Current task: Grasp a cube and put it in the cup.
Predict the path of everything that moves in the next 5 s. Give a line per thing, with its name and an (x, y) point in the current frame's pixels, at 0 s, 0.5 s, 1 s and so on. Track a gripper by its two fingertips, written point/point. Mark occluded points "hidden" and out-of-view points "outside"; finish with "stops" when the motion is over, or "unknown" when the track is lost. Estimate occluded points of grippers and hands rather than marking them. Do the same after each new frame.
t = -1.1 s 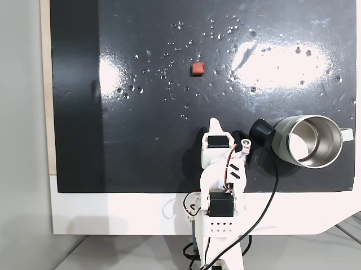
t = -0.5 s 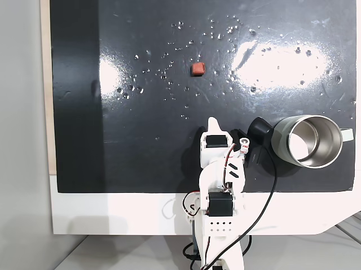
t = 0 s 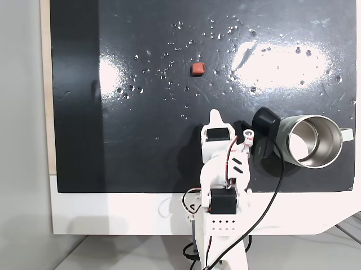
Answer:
gripper: (217, 112)/(217, 112) (213, 79)/(213, 79) (203, 68)/(203, 68) (201, 70)/(201, 67) (199, 76)/(196, 56) (199, 80)/(196, 62) (200, 81)/(198, 68) (201, 81)/(200, 76) (207, 71)/(206, 65) (232, 70)/(233, 64) (291, 97)/(294, 91)

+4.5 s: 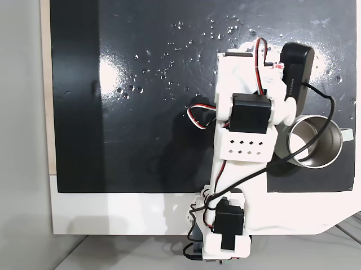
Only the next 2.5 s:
small red cube: hidden hidden (312, 148) (310, 158) (312, 163) (309, 151)
gripper: (232, 70)/(233, 64) (291, 97)/(294, 91) (320, 143)/(322, 138) (305, 161)/(307, 157) (311, 170)/(313, 166) (319, 162)/(321, 158)

